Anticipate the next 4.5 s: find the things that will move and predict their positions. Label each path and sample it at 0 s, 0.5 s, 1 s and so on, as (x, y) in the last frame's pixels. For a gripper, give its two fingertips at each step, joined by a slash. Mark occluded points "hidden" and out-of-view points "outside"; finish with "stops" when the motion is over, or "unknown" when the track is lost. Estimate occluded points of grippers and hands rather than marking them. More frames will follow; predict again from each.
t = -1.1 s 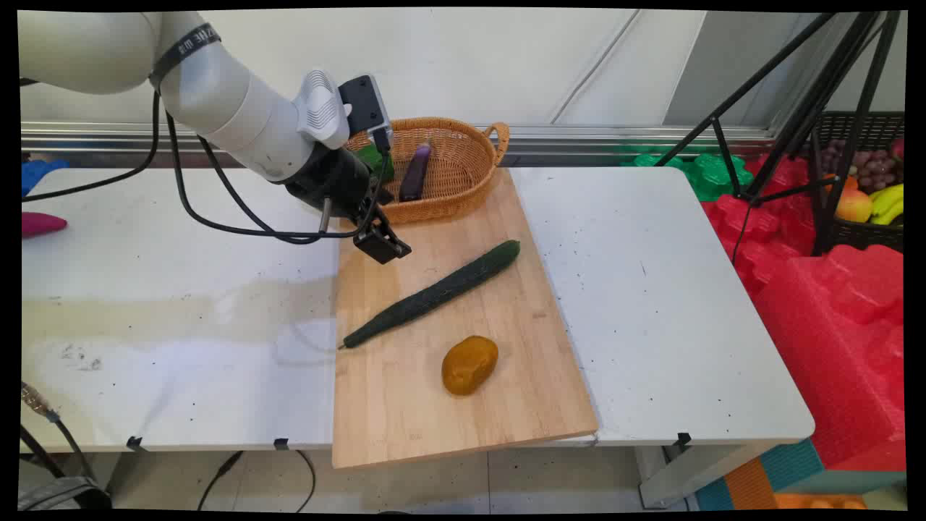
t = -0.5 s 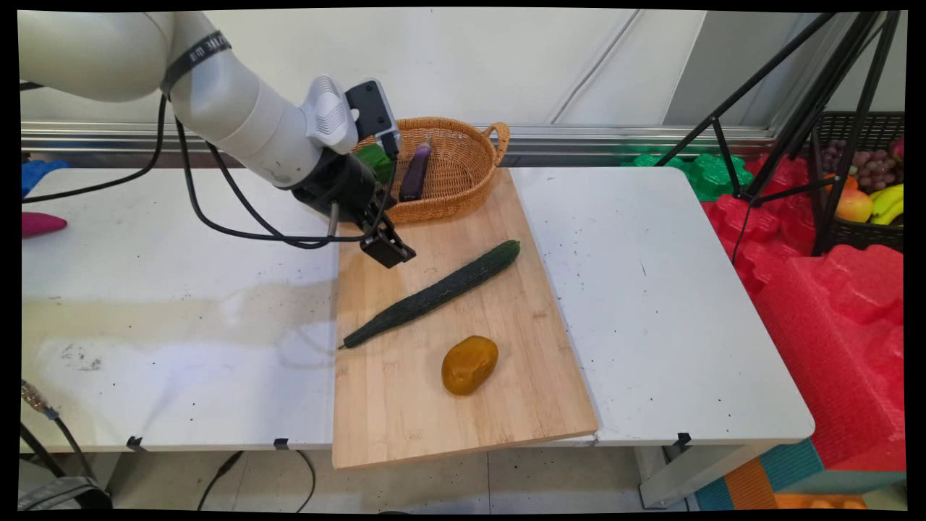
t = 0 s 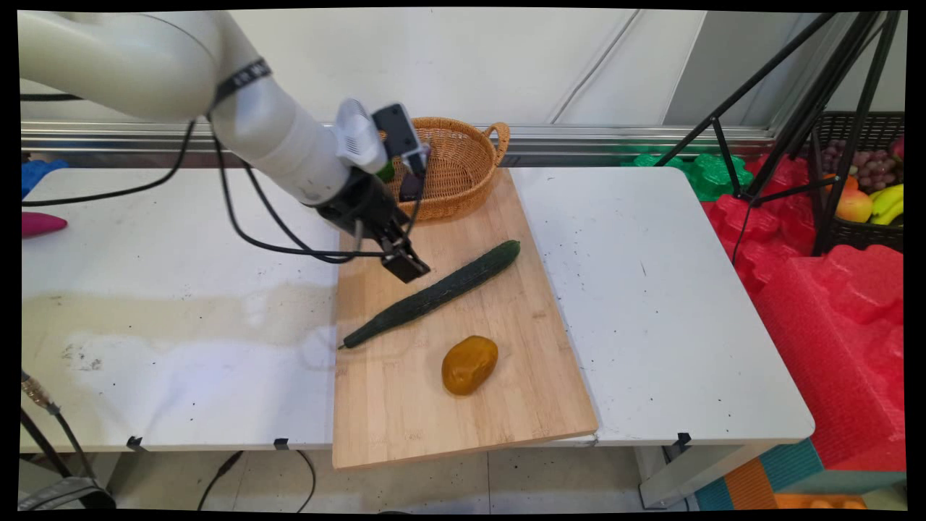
long green cucumber: (433, 295) (433, 295) (435, 295) (438, 294) (434, 270) (430, 229) (430, 168) (426, 130) (425, 135) (424, 139)
robot gripper: (420, 276)/(428, 269) (444, 293)/(446, 284) (451, 298)/(450, 286) (454, 301)/(450, 285) (450, 276)/(447, 260) (447, 232)/(444, 217) (447, 168)/(441, 154) (447, 128)/(437, 117) stops

